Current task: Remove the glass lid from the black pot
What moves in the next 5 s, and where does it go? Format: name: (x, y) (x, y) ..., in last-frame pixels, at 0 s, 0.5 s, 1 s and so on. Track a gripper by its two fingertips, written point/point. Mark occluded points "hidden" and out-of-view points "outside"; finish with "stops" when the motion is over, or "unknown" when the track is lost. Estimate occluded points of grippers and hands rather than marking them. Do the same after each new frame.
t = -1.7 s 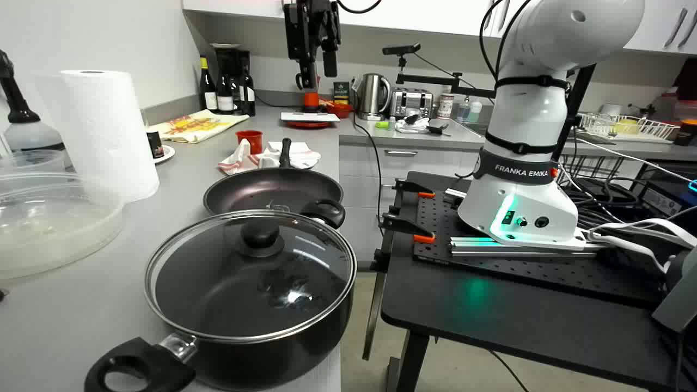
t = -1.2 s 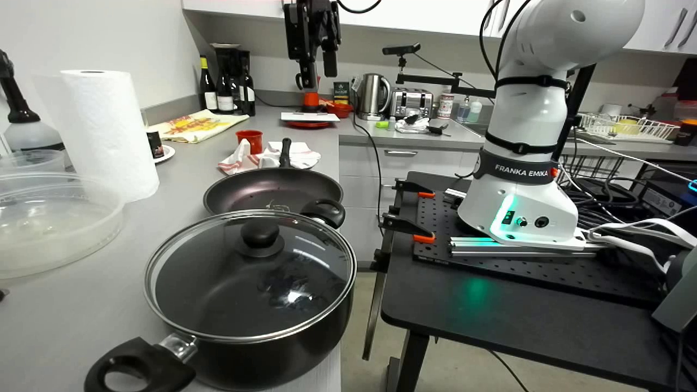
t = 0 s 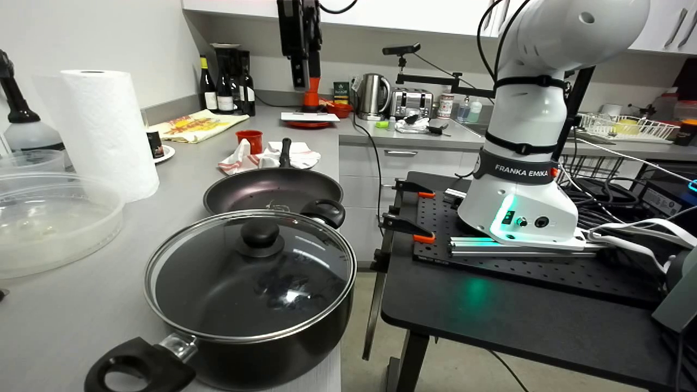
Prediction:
glass lid with black knob: (251, 275) (251, 275) (251, 275) (251, 275) (251, 275) (251, 275) (251, 275) (250, 276) (248, 278) (242, 269) (206, 188)
gripper: (313, 78)/(301, 91) (292, 107)/(298, 122) (279, 149)/(298, 166) (270, 189)/(296, 209) (265, 215)/(299, 238) (248, 220)/(283, 244) (242, 225)/(276, 249) (246, 233)/(269, 250) (246, 234)/(263, 247) (244, 231)/(261, 244) (218, 156)/(234, 165)

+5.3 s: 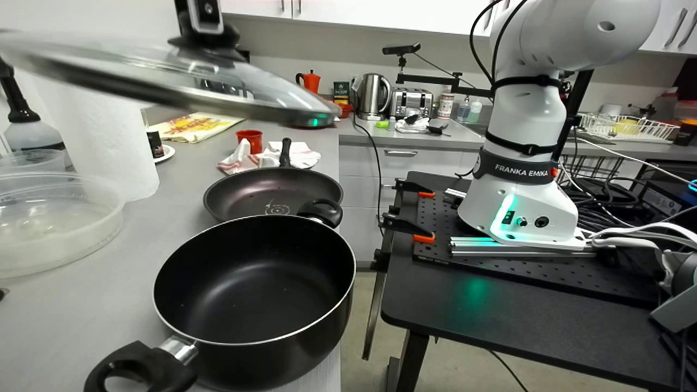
glass lid with black knob: (163, 77) (177, 29) (177, 56) (155, 86) (125, 121) (103, 160) (87, 181) (85, 203) (88, 216) (90, 228) (105, 233)
gripper: (195, 42)/(207, 37) (192, 6)/outside (194, 38)/(186, 32) (172, 66)/(161, 61) (145, 100)/(134, 99) (122, 131)/(111, 135) (100, 150)/(90, 157) (100, 173)/(90, 181) (97, 184)/(88, 192) (105, 198)/(96, 207) (122, 203)/(114, 213)

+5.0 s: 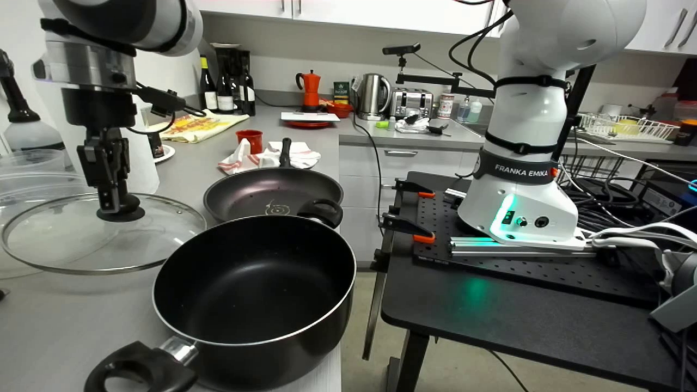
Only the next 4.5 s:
glass lid with black knob: (105, 233) (119, 238) (120, 241) (128, 237) (134, 235) stops
gripper: (122, 203)/(114, 213) (136, 209)/(129, 218) (139, 213)/(132, 222) (144, 210)/(138, 220) (149, 209)/(143, 219) (150, 209)/(145, 220) (148, 197)/(136, 217) (147, 196)/(134, 215) (138, 184)/(125, 203) (150, 159)/(139, 175)

